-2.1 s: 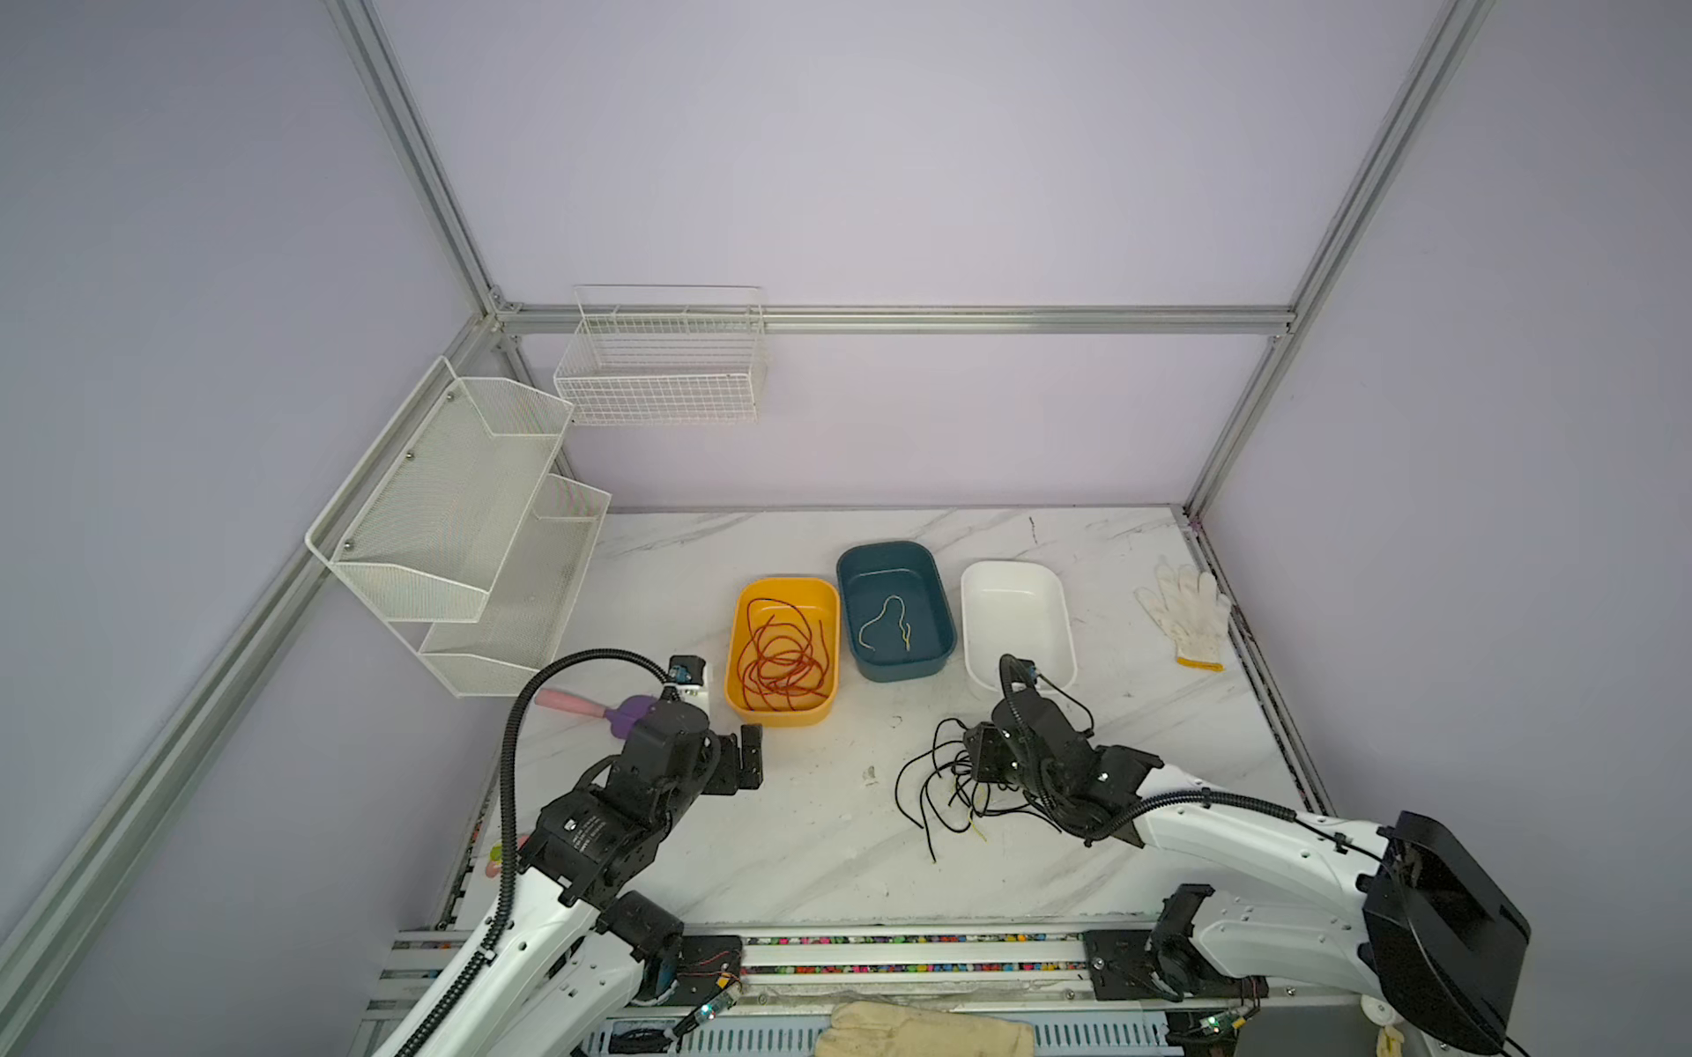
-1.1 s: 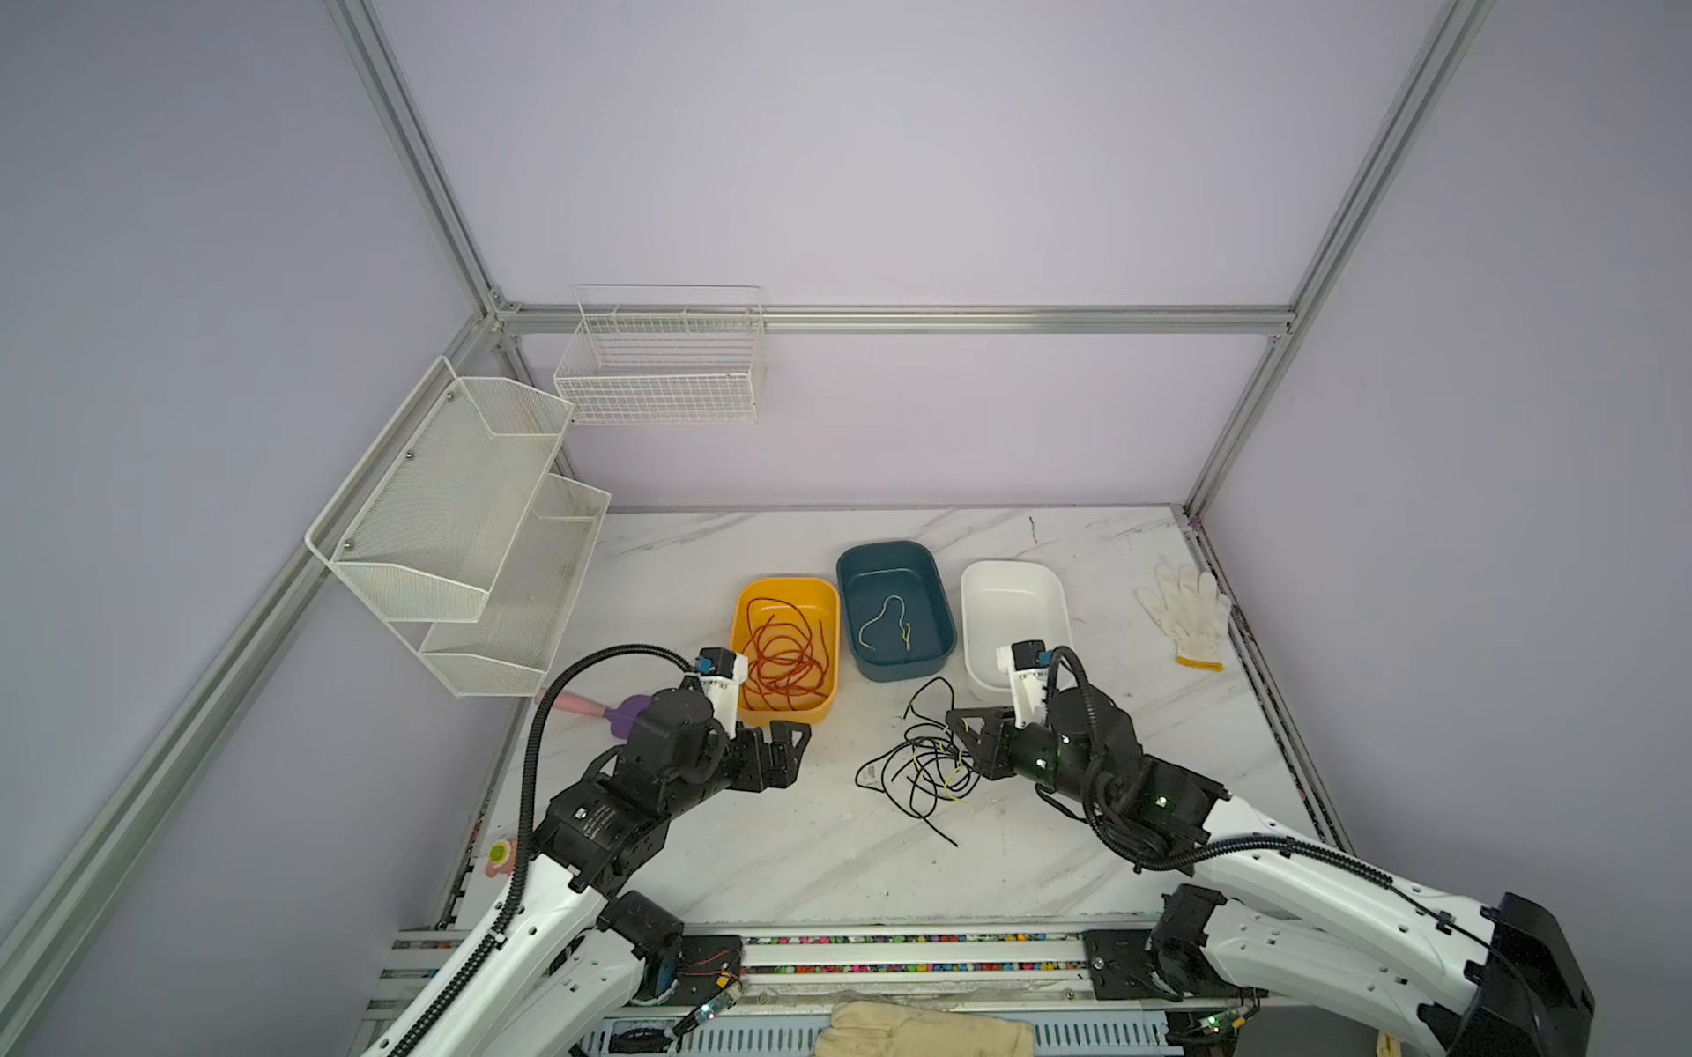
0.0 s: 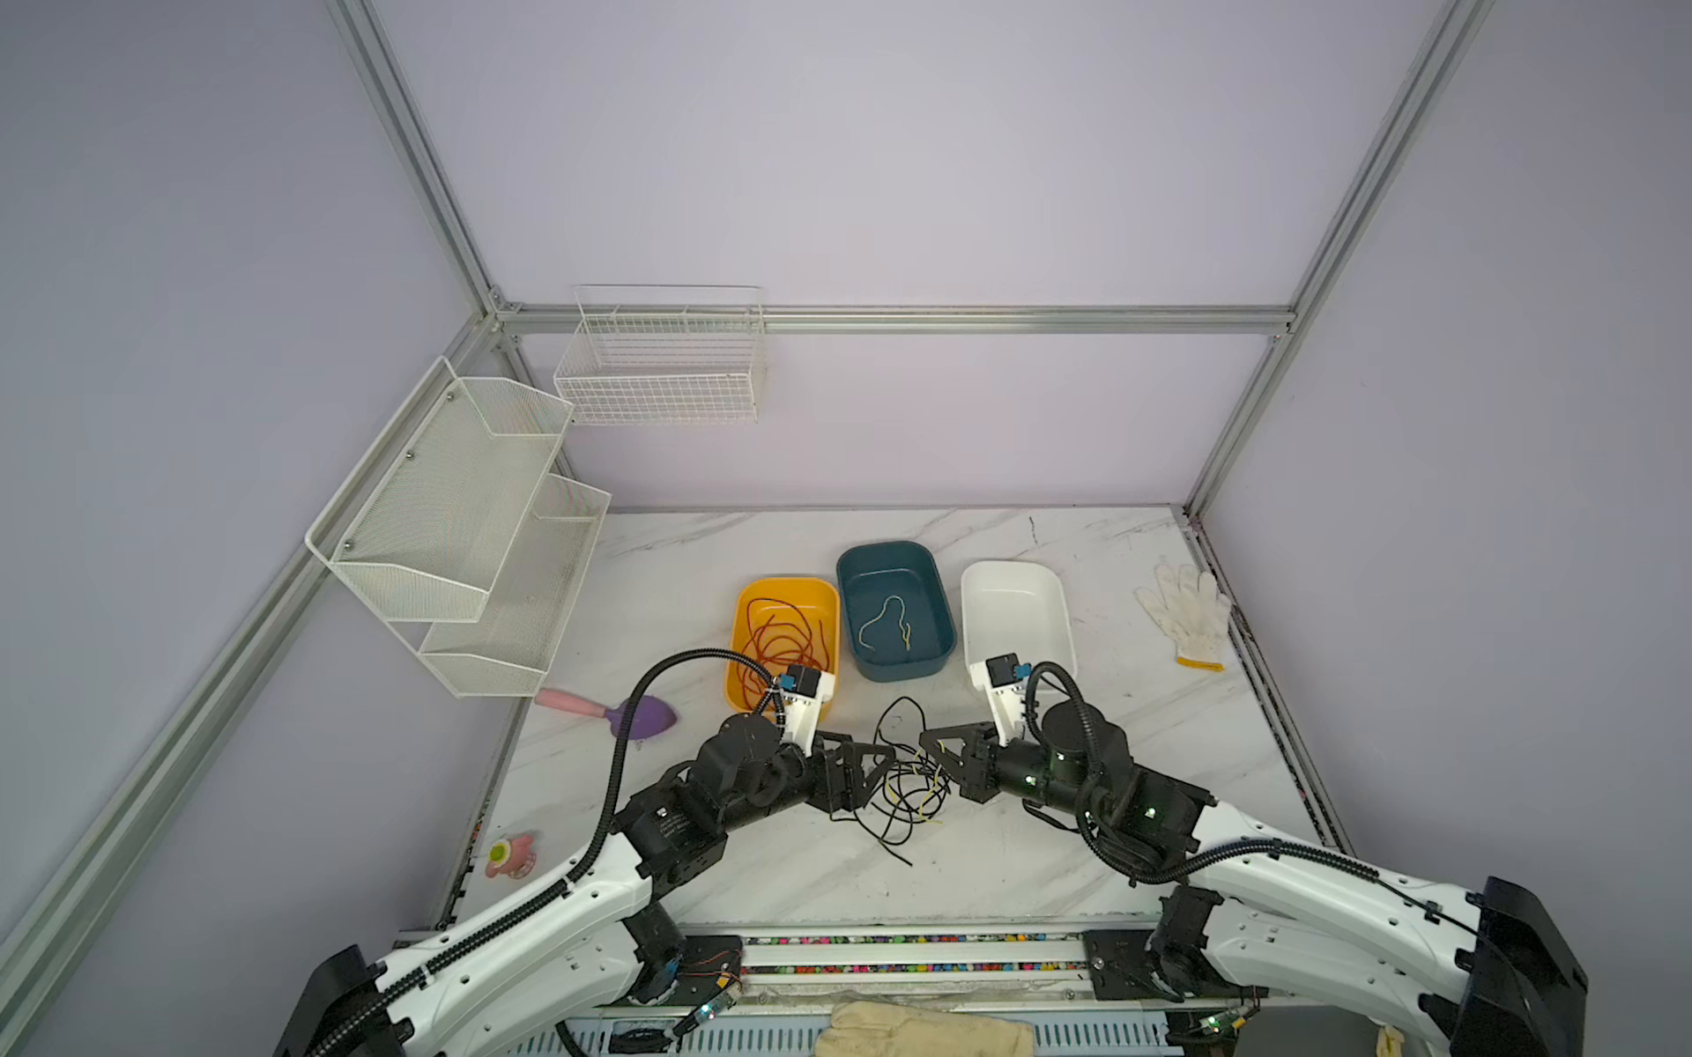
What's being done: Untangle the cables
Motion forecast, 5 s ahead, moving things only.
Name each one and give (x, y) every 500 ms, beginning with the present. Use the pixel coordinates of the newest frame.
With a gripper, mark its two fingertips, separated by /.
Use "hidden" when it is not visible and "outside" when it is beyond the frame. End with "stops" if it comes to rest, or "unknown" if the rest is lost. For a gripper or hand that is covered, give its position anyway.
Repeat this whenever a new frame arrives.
black cable: (901, 758) (899, 756) (897, 756) (885, 762) (869, 765) (854, 760) (844, 742) (814, 684) (791, 632) (968, 573) (1000, 587)
black cable: (899, 795) (896, 798) (893, 796) (878, 810) (866, 812) (862, 805) (860, 816) (872, 817) (891, 809) (917, 817) (918, 815)
black cable: (915, 782) (912, 782) (910, 782) (898, 787) (882, 789) (869, 789) (865, 794) (888, 790) (915, 790) (962, 811) (974, 809)
black cable: (886, 790) (886, 793) (876, 802) (861, 806) (849, 801) stops
yellow cable: (909, 790) (907, 790) (905, 792) (893, 799) (878, 802) (867, 801) (867, 805) (886, 806) (904, 817) (944, 793) (958, 799)
robot's left gripper: (853, 741)/(893, 754) (870, 759)/(893, 771) (883, 777)/(885, 778) (860, 767)/(862, 768) (854, 756)/(856, 757) (860, 740)/(862, 741) (833, 706)/(835, 707) (759, 619)/(761, 621) (836, 526)/(838, 528) (947, 459)/(950, 460) (1013, 461)/(1015, 462)
robot's right gripper: (922, 740)/(923, 739) (915, 740)/(916, 739) (915, 740)/(916, 739) (913, 743)/(922, 739) (901, 777)/(918, 768) (861, 800)/(871, 794) (878, 786)/(879, 786) (901, 786)/(901, 786) (928, 790)/(928, 790) (983, 774)/(984, 774) (990, 782)/(991, 782)

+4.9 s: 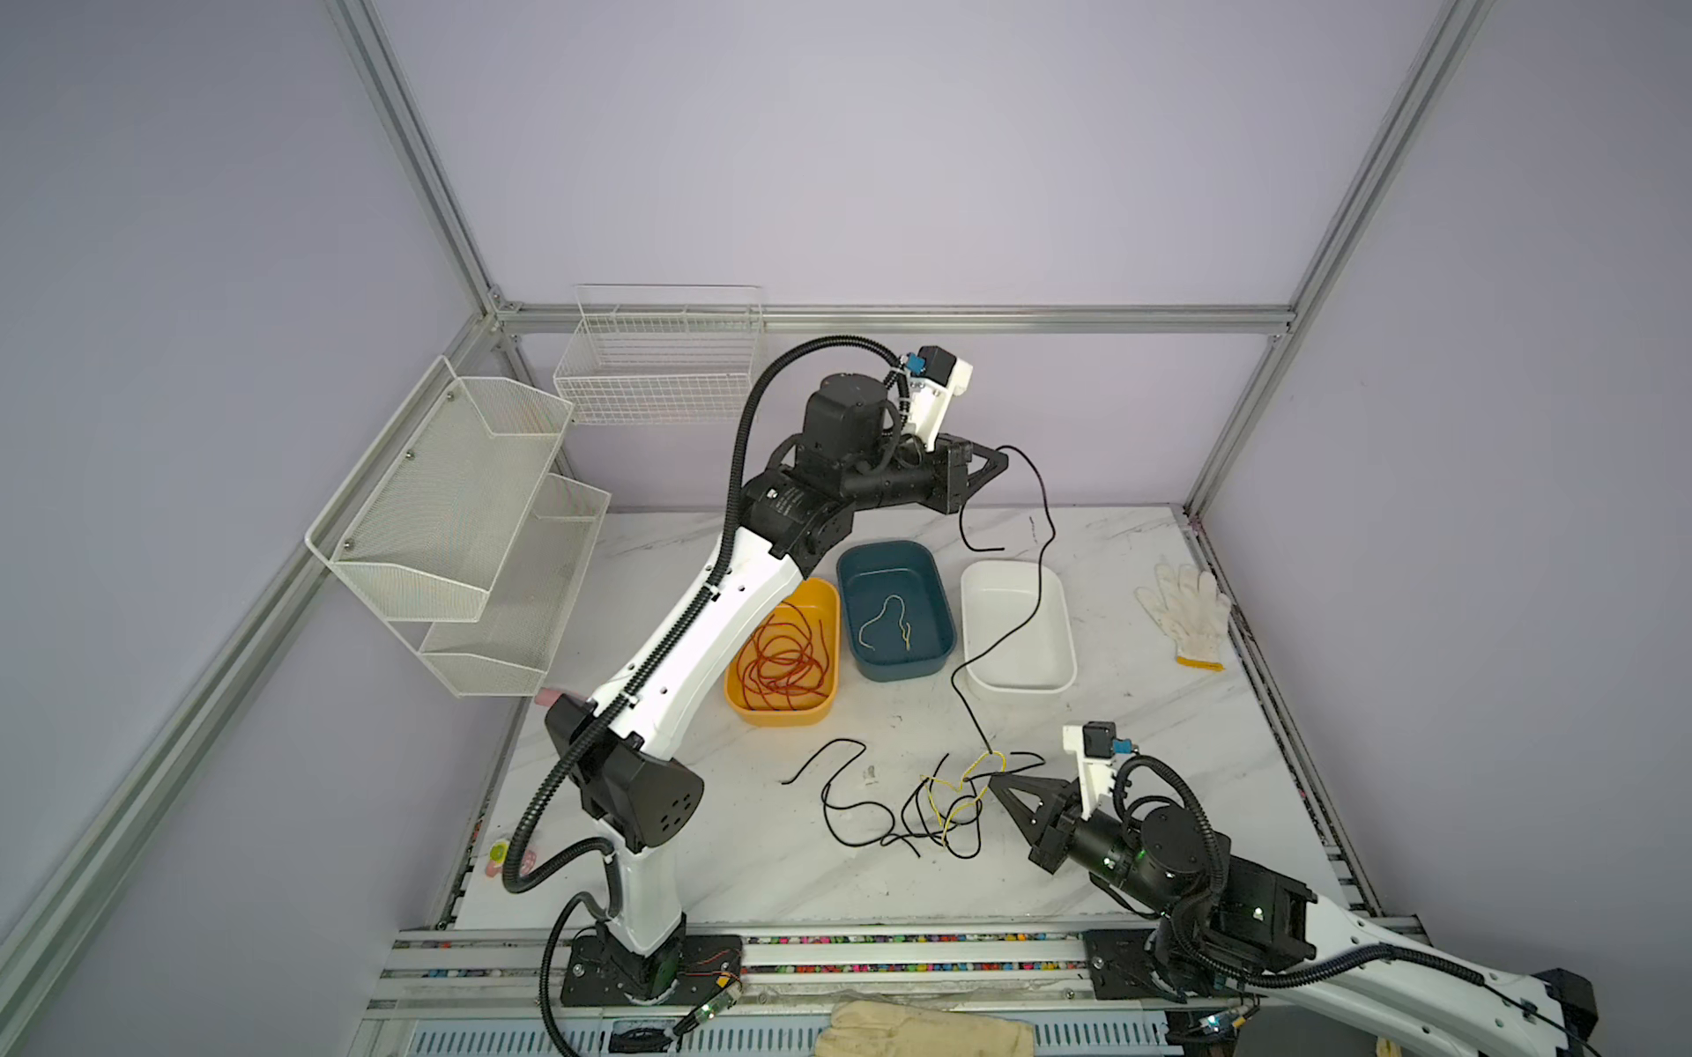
black cable: (999, 587) (1003, 587) (1009, 559) (1034, 496) (1064, 488) (1049, 500) (1047, 516) (1051, 563) (1043, 609) (1031, 617) (1018, 577)
black cable: (920, 811) (910, 831) (904, 839) (902, 829) (898, 831) (892, 841) stops
black cable: (973, 806) (976, 821) (976, 833) (970, 830) (960, 823) (953, 826) (952, 826) stops
yellow cable: (960, 795) (953, 812) (945, 824) stops
robot's left gripper: (1005, 459)/(1007, 460) (1028, 472)/(1030, 472) (1020, 432)/(1022, 432) (1037, 368)/(1039, 369) (1063, 392)/(1065, 393) (1060, 411)/(1062, 411) (1064, 427)/(1066, 427) (1058, 474)/(1060, 474) (1047, 526)/(1049, 527) (1029, 544)/(1031, 544) (1013, 478)/(1015, 479)
robot's right gripper: (991, 781)/(991, 781) (996, 788)/(996, 787) (972, 808)/(973, 808) (966, 804)/(967, 803) (970, 791)/(970, 791) (958, 809)/(959, 809) stops

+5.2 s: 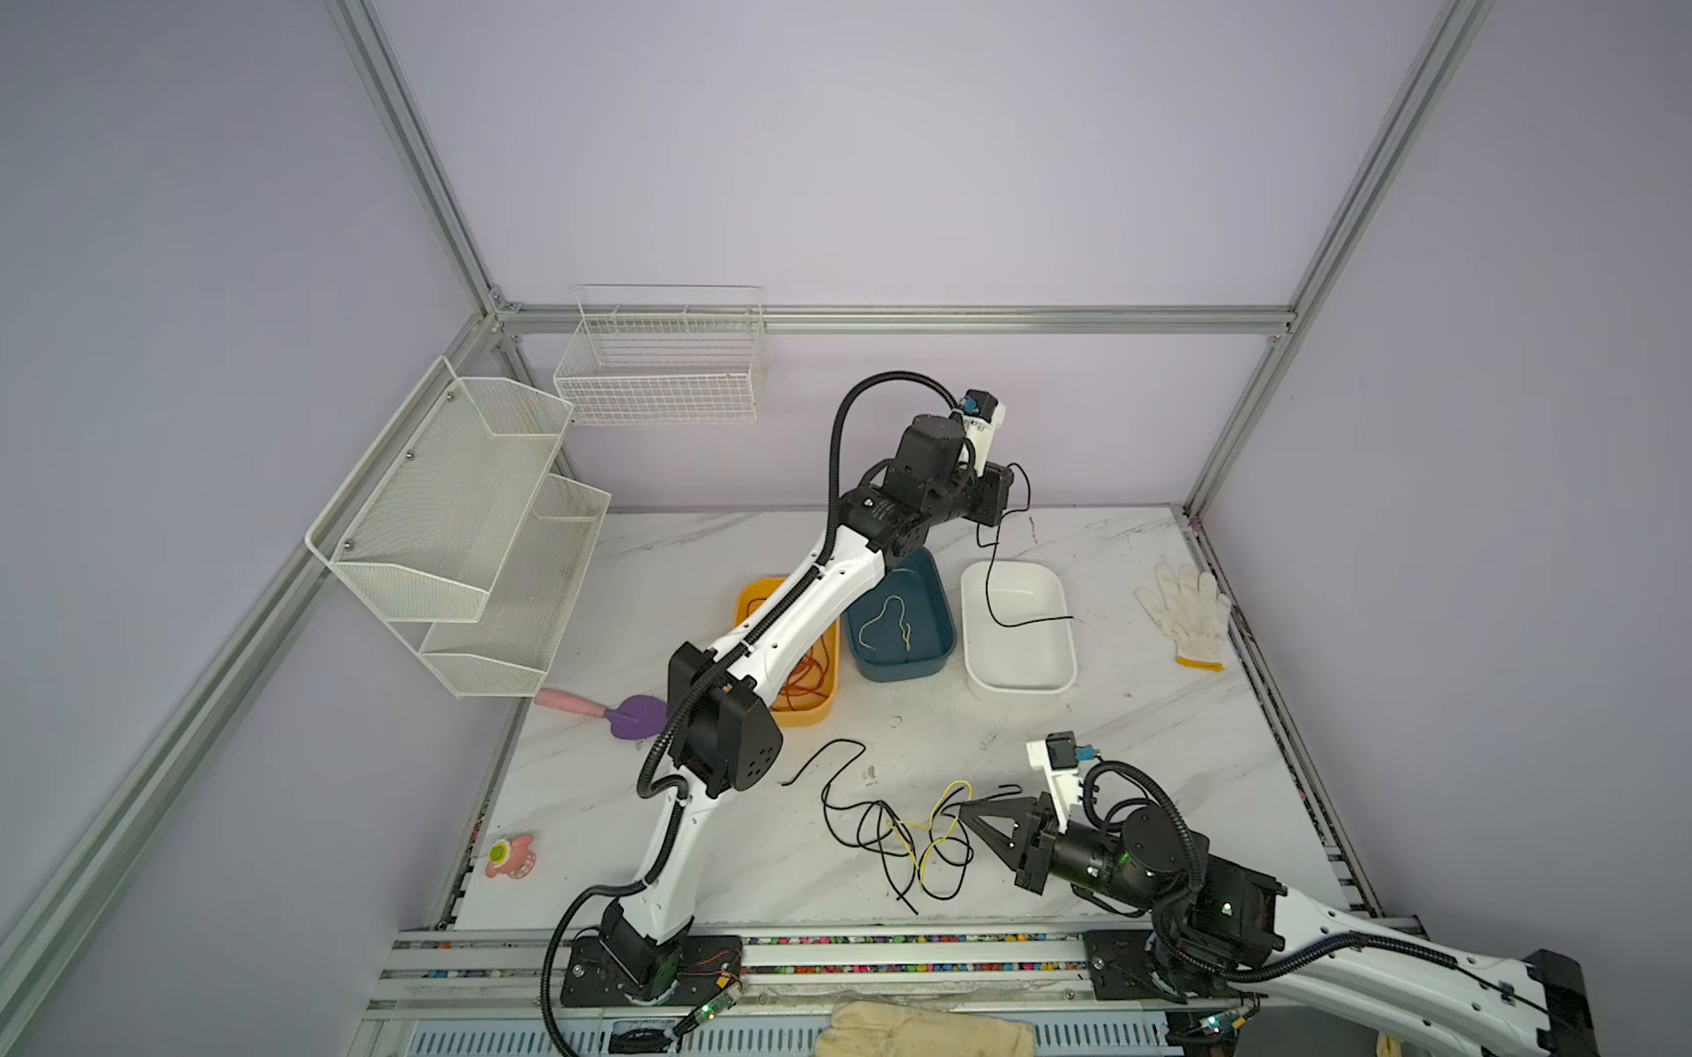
black cable: (1012, 552) (1021, 601) (1023, 627) (1023, 653) stops
black cable: (896, 846) (898, 846) (901, 839) (904, 830) (912, 819) (925, 801) (924, 788) (915, 771) (905, 766) (895, 762) (873, 768)
black cable: (954, 840) (957, 838) (961, 836) (970, 819) (976, 814) (978, 809) (972, 794) stops
yellow cable: (933, 827) (938, 825) (943, 816) (949, 801) (960, 790) (968, 780) (967, 764) (961, 749) stops
robot's left gripper: (1013, 475)/(1015, 476) (1021, 525)/(1024, 525) (1019, 572)/(1021, 573) (999, 608)/(1001, 609) (987, 586)/(1021, 597) (962, 508)/(1026, 526) (877, 609)/(941, 625) (861, 730)/(912, 744) (884, 742)/(919, 756) (901, 746)/(910, 750) (871, 757)/(873, 758)
robot's right gripper: (960, 814)/(960, 813) (962, 813)/(962, 813) (971, 807)/(971, 807) (980, 790)/(981, 790) (987, 781)/(987, 781) (994, 771)/(995, 771) (995, 759)/(995, 759) (992, 744)/(993, 744) (980, 739)/(980, 739) (973, 740)/(973, 740) (1003, 735)/(1003, 735)

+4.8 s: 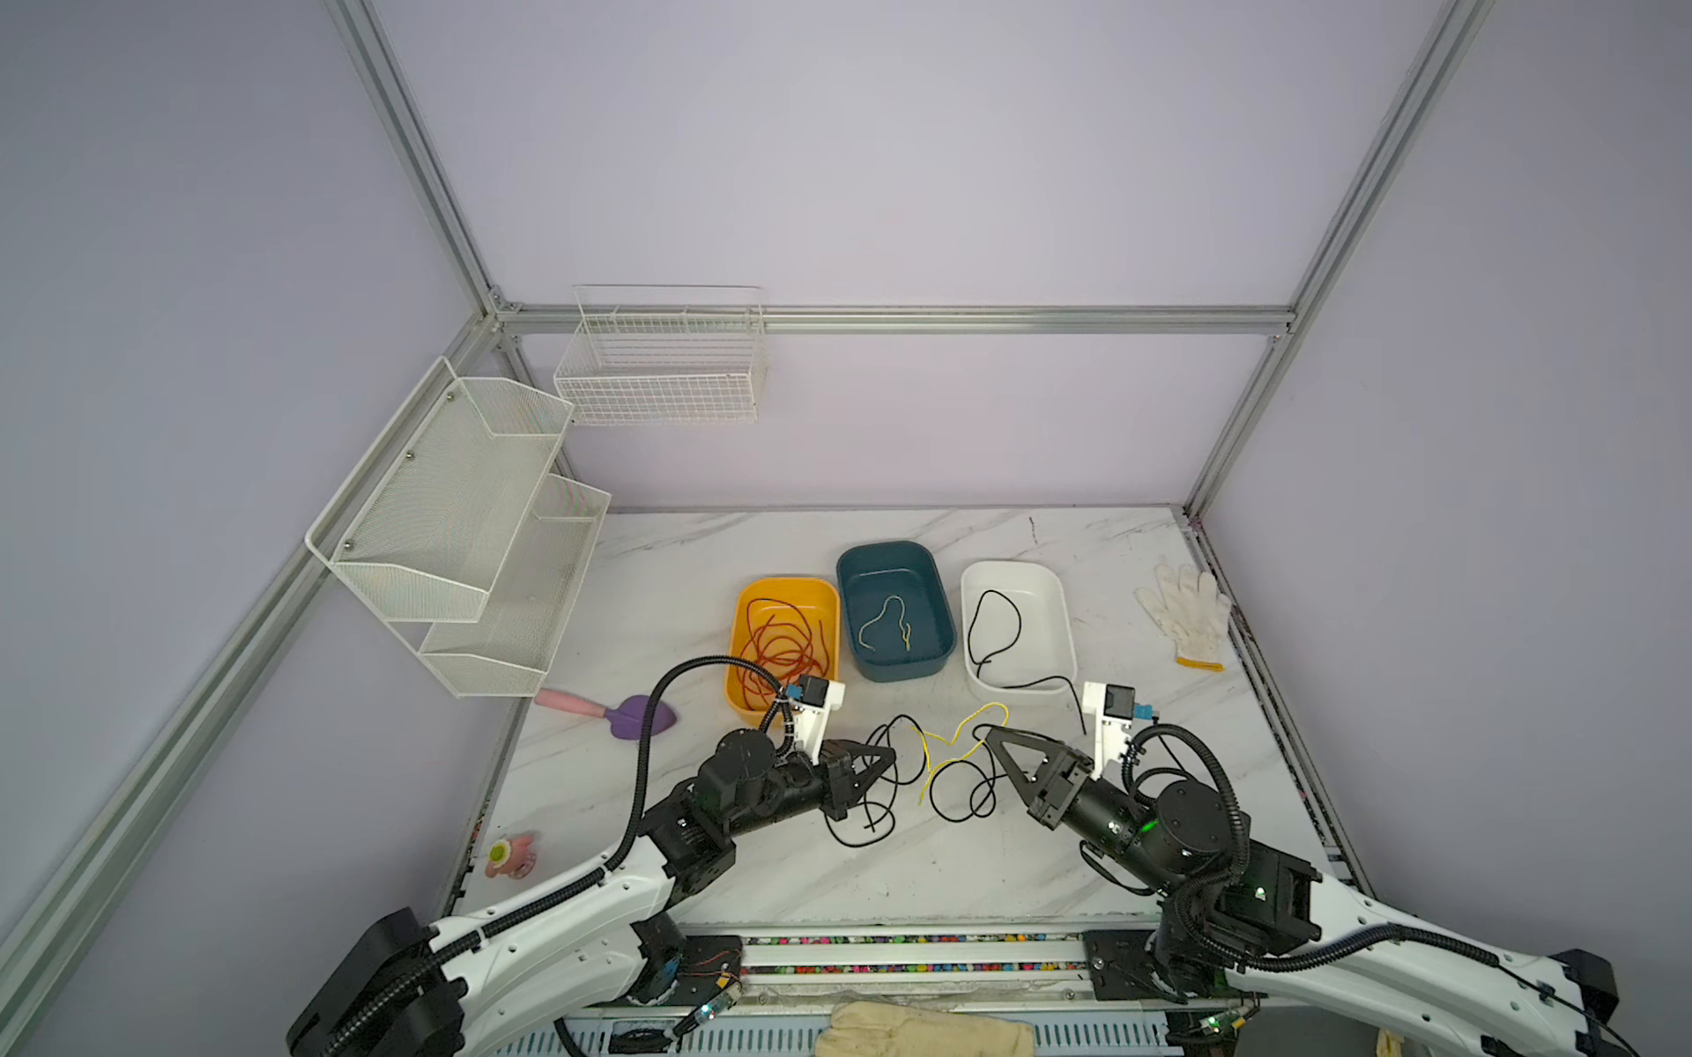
black cable: (886, 764) (853, 774) (838, 780) (817, 756) (791, 729) (758, 676) (767, 671) (733, 703) (730, 728) (740, 735) (745, 735)
black cable: (968, 780) (964, 803) (952, 814) (937, 808) (924, 803) (902, 794) (891, 787) (893, 773) (932, 709) (985, 621) (999, 610)
yellow cable: (954, 743) (945, 771) (923, 795) (887, 778) (852, 755) (789, 680) (793, 687) (776, 712) (766, 761) (764, 771) (779, 769)
robot's left gripper: (891, 754)/(893, 755) (832, 765)/(834, 765) (829, 772)/(831, 773) (808, 738)/(810, 739) (778, 699)/(780, 699) (746, 662)/(749, 662) (749, 664)/(752, 664) (716, 688)/(719, 690) (721, 722)/(724, 724) (732, 728)/(735, 729) (734, 728)/(737, 730)
robot's right gripper: (988, 735)/(988, 735) (999, 758)/(999, 758) (965, 764)/(966, 764) (935, 759)/(969, 762) (904, 771)/(940, 766) (918, 787)/(958, 778) (911, 803)/(956, 797) (926, 801)/(936, 800) (952, 735)/(954, 735) (1032, 629)/(1035, 630) (1017, 631)/(1019, 632)

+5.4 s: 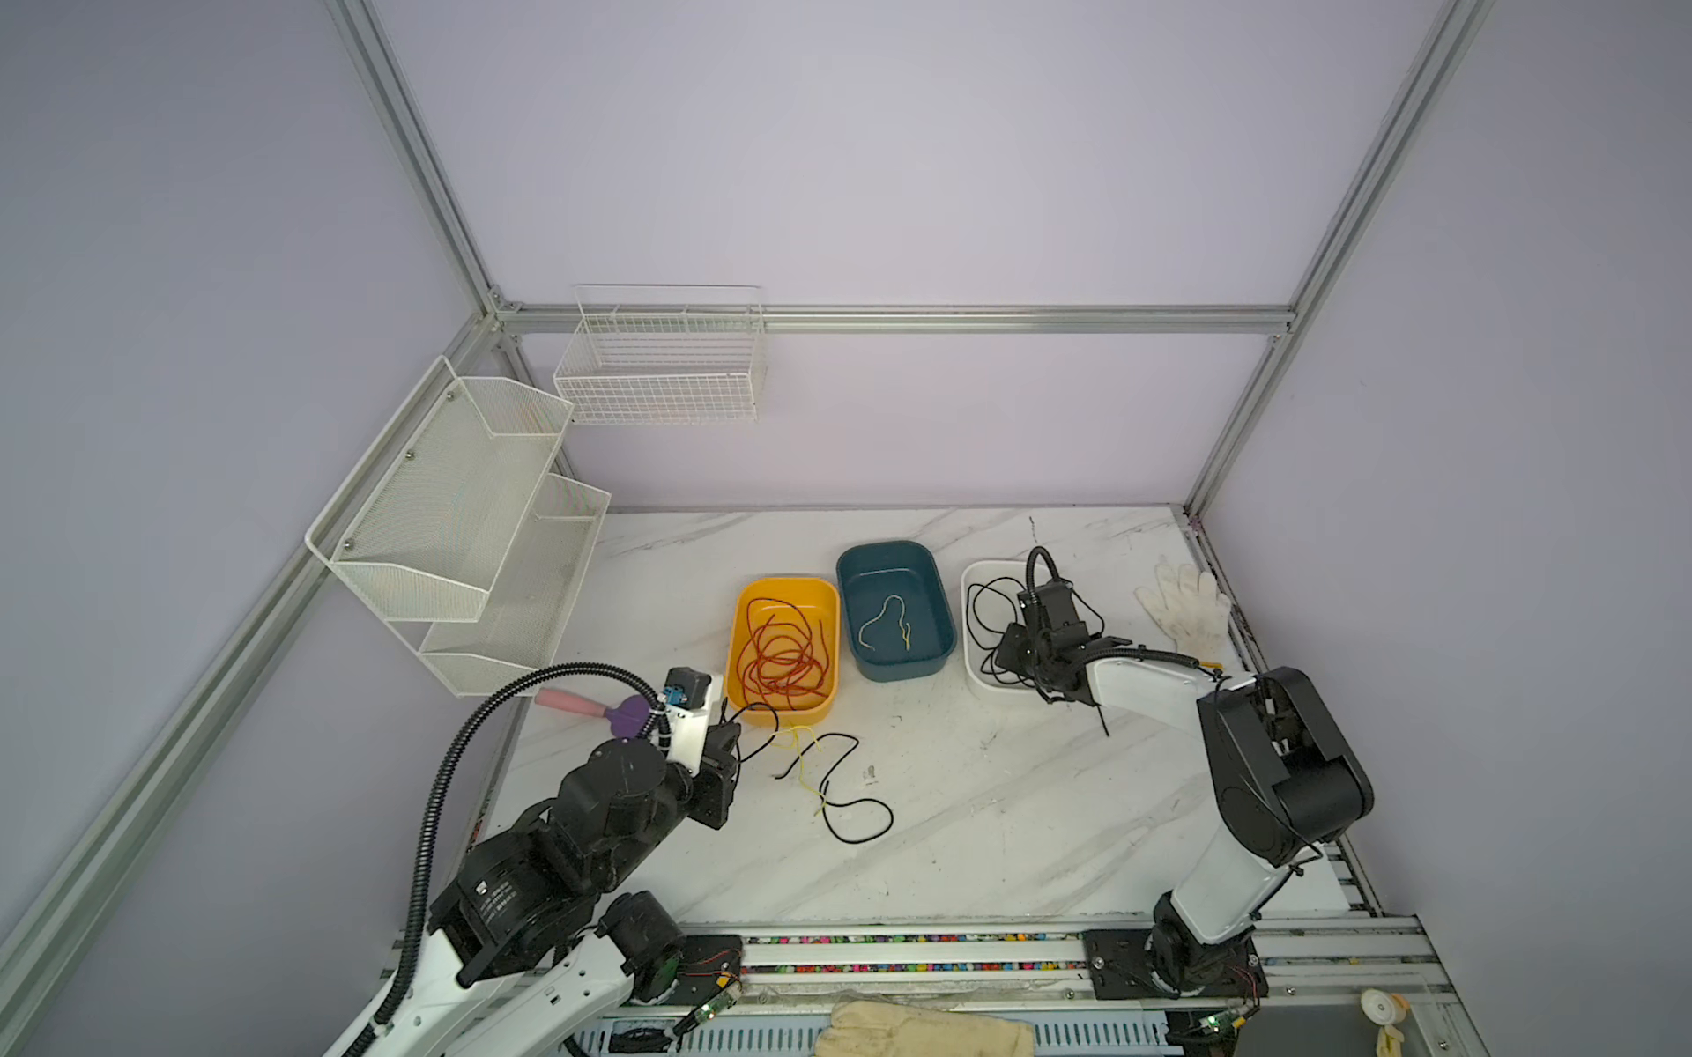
yellow cable: (796, 769) (796, 767) (794, 771) (779, 782) (783, 770) (777, 765) (764, 779) (763, 782) (768, 773) (774, 766) (781, 768)
robot's right gripper: (1014, 649)/(1016, 649) (1009, 610)/(1045, 627) (1066, 644)/(1104, 674) (1094, 710)/(1131, 738) (1084, 709)/(1122, 732) (1076, 690)/(1109, 705) (1069, 694)/(1088, 701) (1078, 690)/(1079, 691) (1073, 638)/(1074, 639) (1025, 628)/(1026, 628) (1022, 612)/(1048, 618)

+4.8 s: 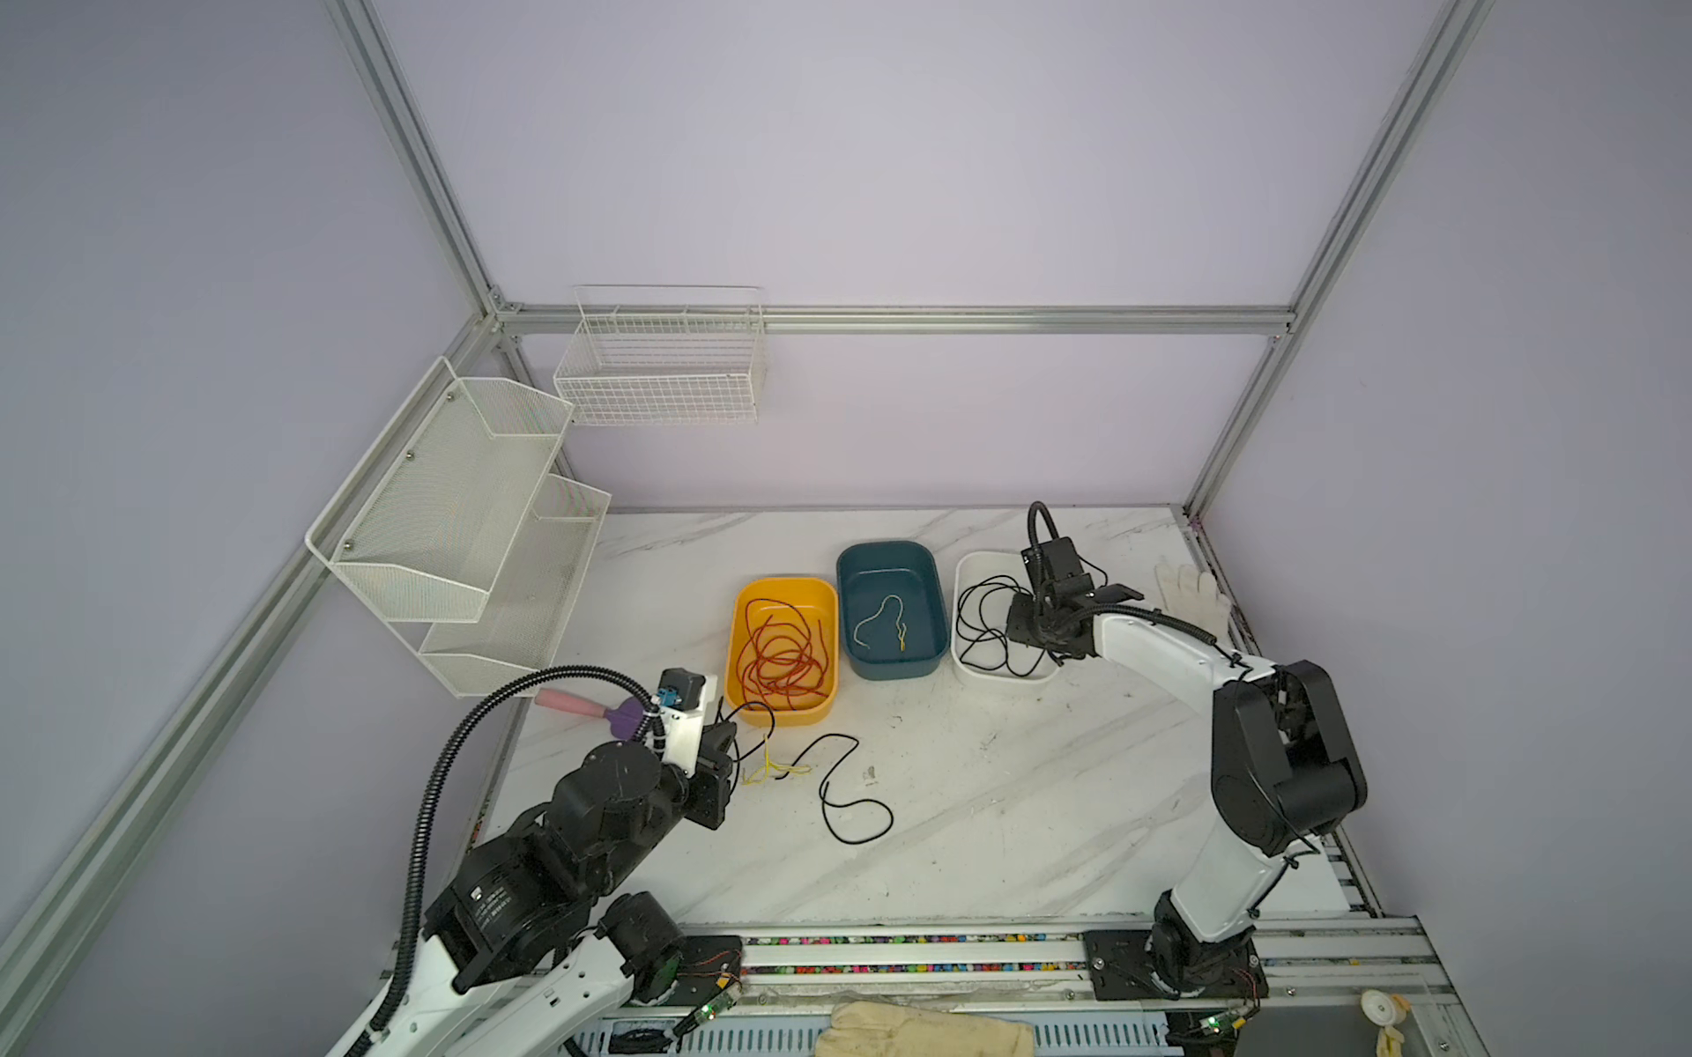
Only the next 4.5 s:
black cable: (743, 735) (767, 736) (792, 737) (811, 740) (820, 740) (827, 739) (833, 737) (833, 738) (806, 753) (804, 743)
yellow cable: (772, 766) (795, 771) (819, 776) (839, 779) (840, 779) (841, 788) (848, 804) (853, 821) (846, 843) (870, 835)
robot's left gripper: (734, 726)/(736, 727) (741, 727)/(744, 728) (776, 727)/(779, 728) (796, 723)/(798, 724) (804, 724)/(806, 725) (812, 724)/(814, 725) (820, 724)/(822, 725) (817, 717)/(820, 719) (791, 714)/(794, 716) (788, 699)/(790, 701)
robot's right gripper: (1018, 622)/(1039, 628) (1019, 609)/(1049, 616) (906, 710)/(932, 696) (850, 782)/(877, 753) (851, 762)/(884, 731) (853, 773)/(885, 739) (845, 779)/(876, 745) (864, 764)/(866, 762) (848, 790)/(849, 789) (861, 803)/(863, 802)

